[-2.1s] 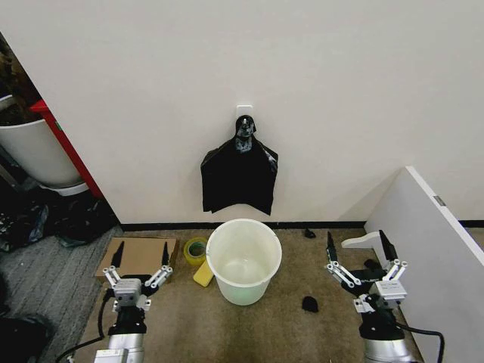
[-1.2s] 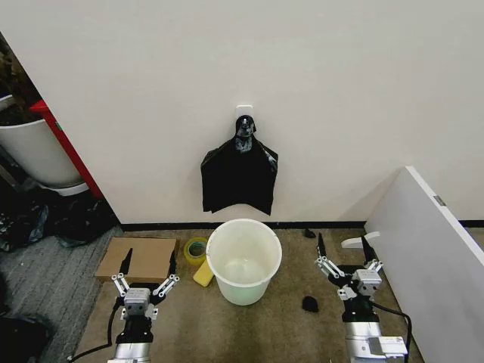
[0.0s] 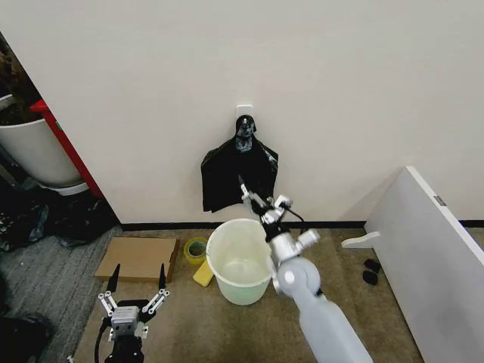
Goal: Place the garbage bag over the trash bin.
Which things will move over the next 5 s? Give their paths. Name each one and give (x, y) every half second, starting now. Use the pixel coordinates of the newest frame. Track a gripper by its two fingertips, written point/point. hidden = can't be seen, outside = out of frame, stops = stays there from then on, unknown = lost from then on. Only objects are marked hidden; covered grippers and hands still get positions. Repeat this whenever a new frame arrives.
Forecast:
black garbage bag: (240, 172) (240, 172) (240, 172) (240, 172) (241, 172) (243, 180) (245, 192) (245, 195) (246, 199) stops
robot's left gripper: (120, 267)/(161, 266) (118, 270)/(161, 268) (121, 271)/(163, 271) (120, 271)/(164, 271) (119, 273)/(162, 272) (124, 265)/(167, 266) (128, 260)/(170, 261) (130, 259)/(171, 259) (131, 257)/(172, 259) (134, 252)/(174, 254) (176, 197)/(209, 210)
robot's right gripper: (257, 183)/(242, 179) (248, 163)/(237, 153) (246, 149)/(240, 142) (241, 146)/(239, 144) (239, 149)/(239, 149) (238, 197)/(238, 197) (241, 250)/(241, 250) (244, 266)/(244, 266) (252, 267)/(252, 267) (252, 266)/(252, 266) (258, 251)/(258, 251)

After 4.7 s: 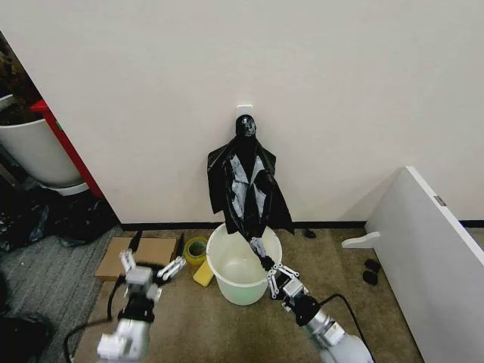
black garbage bag: (250, 199) (249, 199) (250, 198) (250, 198) (250, 197) (248, 195) (241, 192) (231, 187) (233, 187) (239, 190) (245, 199)
robot's left gripper: (143, 231)/(181, 237) (193, 198)/(223, 212) (218, 183)/(245, 197) (226, 186)/(240, 192) (231, 186)/(231, 186) (222, 183)/(222, 183) (223, 186)/(223, 186) (221, 186)/(221, 186) (220, 187)/(220, 187) (212, 191)/(212, 191) (221, 200)/(221, 200)
robot's right gripper: (257, 253)/(257, 253) (252, 252)/(252, 252) (256, 250)/(255, 250) (256, 249)/(256, 249) (256, 250)/(256, 250) (274, 237)/(262, 246) (278, 195)/(254, 213) (257, 193)/(237, 209) (255, 187)/(248, 191) (257, 185)/(257, 185) (274, 198)/(274, 199)

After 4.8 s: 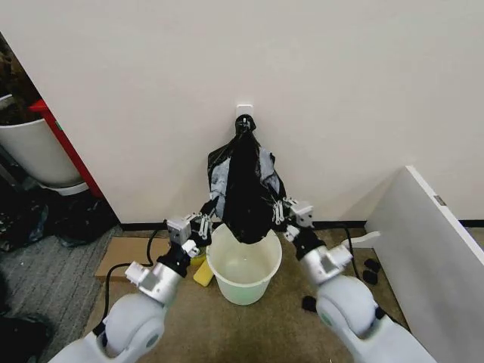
black garbage bag: (245, 193) (244, 208) (243, 224) (242, 240) (243, 258) (243, 269) (240, 268) (237, 266) (233, 267) stops
robot's left gripper: (215, 198)/(215, 198) (219, 207)/(219, 207) (211, 210)/(211, 210) (206, 234)/(206, 234) (196, 266)/(196, 266) (191, 285)/(191, 285) (187, 279)/(187, 279) (183, 275)/(188, 276) (157, 278)/(179, 278) (137, 269)/(168, 269) (126, 269)/(159, 270)
robot's right gripper: (269, 185)/(269, 185) (271, 213)/(271, 213) (257, 213)/(257, 213) (283, 244)/(283, 244) (288, 269)/(288, 269) (288, 279)/(288, 279) (283, 274)/(283, 274) (276, 273)/(273, 274) (289, 275)/(271, 284) (308, 269)/(281, 288) (298, 231)/(275, 244)

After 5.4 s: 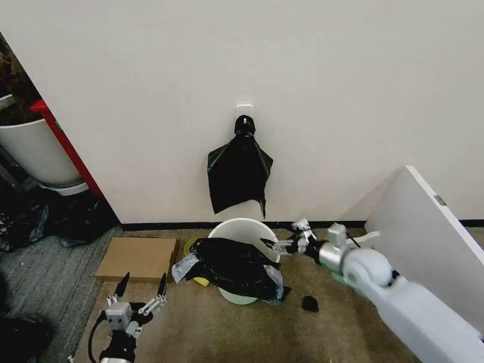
black garbage bag: (232, 268) (234, 269) (237, 271) (244, 269) (254, 264) (253, 257) (248, 262) (242, 266) stops
white plastic trash bin: (243, 259) (243, 260) (244, 261) (251, 259) (267, 255) (272, 254) (269, 262) (263, 268) stops
robot's left gripper: (129, 276)/(163, 275) (139, 286)/(173, 288) (139, 278)/(172, 279) (141, 276)/(174, 277) (147, 274)/(179, 275) (152, 272)/(184, 274) (149, 273)/(181, 275) (147, 273)/(179, 274) (148, 273)/(180, 274) (158, 276)/(190, 279) (161, 282)/(194, 285)
robot's right gripper: (280, 226)/(262, 238) (265, 222)/(252, 234) (261, 228)/(257, 232) (265, 227)/(264, 227) (295, 233)/(294, 233) (302, 235)/(301, 235) (302, 251)/(301, 251) (293, 263)/(293, 263) (305, 262)/(295, 257) (288, 244)/(261, 251) (250, 259)/(224, 276)

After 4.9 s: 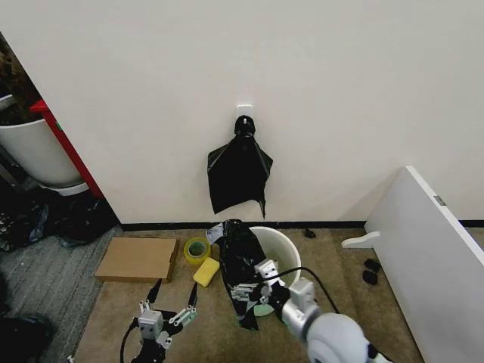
black garbage bag: (243, 268) (243, 267) (243, 267) (242, 266) (242, 266) (242, 266) (242, 266) (242, 266) (241, 261) (239, 252) (245, 246)
white plastic trash bin: (263, 269) (263, 269) (263, 269) (263, 269) (263, 269) (263, 269) (263, 269) (263, 270) (261, 269) (248, 260) (240, 249)
robot's left gripper: (161, 282)/(194, 285) (169, 285)/(201, 288) (171, 285)/(203, 288) (180, 281)/(209, 284) (205, 265)/(233, 269) (218, 263)/(244, 264) (223, 267)/(245, 267) (225, 267)/(237, 266) (227, 262)/(228, 262) (214, 248)/(215, 248) (204, 242)/(205, 242)
robot's right gripper: (251, 259)/(225, 276) (243, 256)/(227, 266) (240, 258)/(237, 259) (246, 251)/(246, 251) (249, 249)/(249, 249) (250, 249)/(249, 249) (250, 251)/(249, 251) (250, 250)/(250, 250) (253, 249)/(252, 249) (268, 242)/(268, 242) (299, 240)/(299, 240)

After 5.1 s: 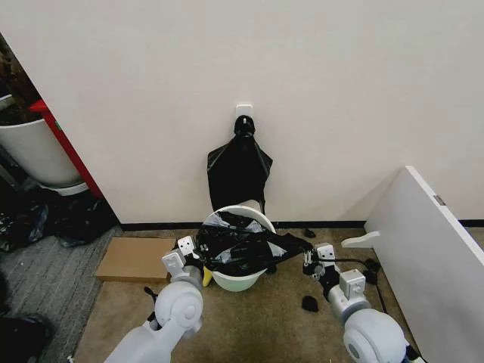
black garbage bag: (247, 244) (242, 248) (245, 257) (246, 264) (246, 266) (246, 265) (252, 262) (255, 260) (253, 257) (250, 253) (248, 249)
white plastic trash bin: (238, 247) (238, 250) (244, 259) (245, 266) (246, 267) (244, 268) (244, 270) (247, 268) (246, 264) (244, 259) (244, 255)
robot's left gripper: (203, 243)/(204, 243) (203, 245)/(204, 244) (211, 242)/(212, 242) (210, 248)/(211, 248) (211, 248)/(213, 248) (209, 246)/(211, 246) (210, 244)/(212, 244) (215, 236)/(216, 236) (211, 233)/(212, 234) stops
robot's right gripper: (301, 241)/(301, 241) (292, 237)/(283, 242) (282, 228)/(263, 252) (263, 230)/(249, 254) (256, 241)/(251, 250) (253, 248)/(253, 248) (273, 213)/(273, 213) (285, 224)/(285, 224) (290, 222)/(288, 223) (314, 212)/(300, 217) (281, 256)/(257, 274)

